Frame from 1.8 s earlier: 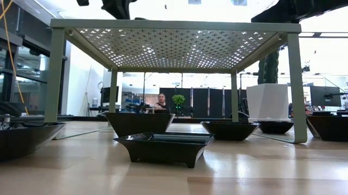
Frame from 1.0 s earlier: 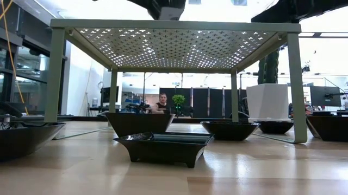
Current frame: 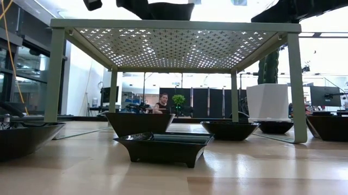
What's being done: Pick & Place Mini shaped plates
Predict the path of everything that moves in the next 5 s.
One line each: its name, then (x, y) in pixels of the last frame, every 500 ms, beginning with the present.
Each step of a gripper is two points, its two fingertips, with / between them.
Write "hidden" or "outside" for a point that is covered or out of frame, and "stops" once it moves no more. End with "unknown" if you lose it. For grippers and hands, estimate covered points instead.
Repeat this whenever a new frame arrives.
black curved mini plate: (171, 14) (174, 17) (173, 21) (172, 24) (168, 28) (167, 32) (167, 35) stops
robot's left gripper: (152, 9)/(152, 9) (155, 12)/(155, 12) (155, 16)/(155, 16) (151, 18)/(151, 18) (153, 16)/(151, 17) (154, 16)/(152, 16) (158, 17)/(149, 21) (150, 16)/(140, 19) (111, 28)/(101, 28) (101, 28)/(92, 28) (69, 59)/(61, 58)

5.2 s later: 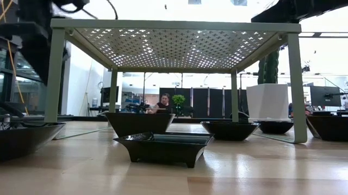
black square mini plate: hidden hidden hidden hidden hidden hidden hidden hidden hidden (22, 108) (45, 86)
robot's left gripper: (57, 73)/(52, 72) (28, 90)/(28, 88) (4, 96)/(8, 94) (3, 104)/(8, 104) (1, 109)/(6, 109) (1, 111)/(6, 111) outside/(3, 112) outside (3, 110)/(3, 110) (15, 92)/(15, 92) (38, 70)/(38, 70)

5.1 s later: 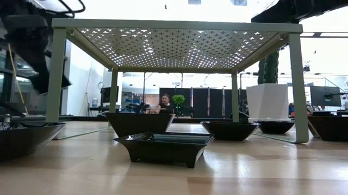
black square mini plate: (50, 82) (86, 57) (96, 39) (116, 24) (126, 22) (123, 24) (120, 27) (122, 17) (127, 6) (129, 17) (126, 22)
robot's left gripper: (46, 65)/(46, 65) (81, 42)/(81, 42) (89, 22)/(89, 22) (111, 8)/(111, 8) (119, 9)/(119, 8) (118, 13)/(118, 13) (115, 19)/(115, 19) outside outside (122, 10)/(122, 10) (120, 9)/(120, 9)

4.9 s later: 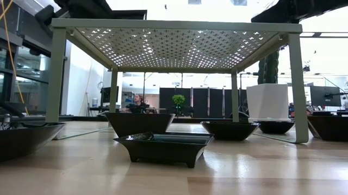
black square mini plate: (127, 20) (120, 28) (117, 33) stops
robot's left gripper: (120, 11)/(120, 10) (112, 16)/(112, 16) (112, 21)/(112, 21) (113, 26)/(117, 23) (115, 26)/(121, 20) (115, 25)/(121, 19) (110, 24)/(117, 18) (98, 15)/(104, 9) (51, 11)/(60, 4) outside outside

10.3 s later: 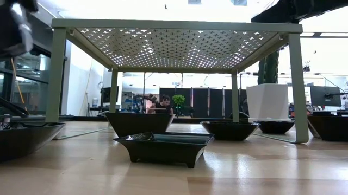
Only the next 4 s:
glossy black mini plate: (11, 35) (29, 3) (97, 8) (139, 10) (161, 8) (162, 2) hidden hidden hidden
robot's left gripper: outside outside outside (131, 0)/(131, 0) (150, 1)/(150, 1) (152, 2)/(152, 2) outside outside outside

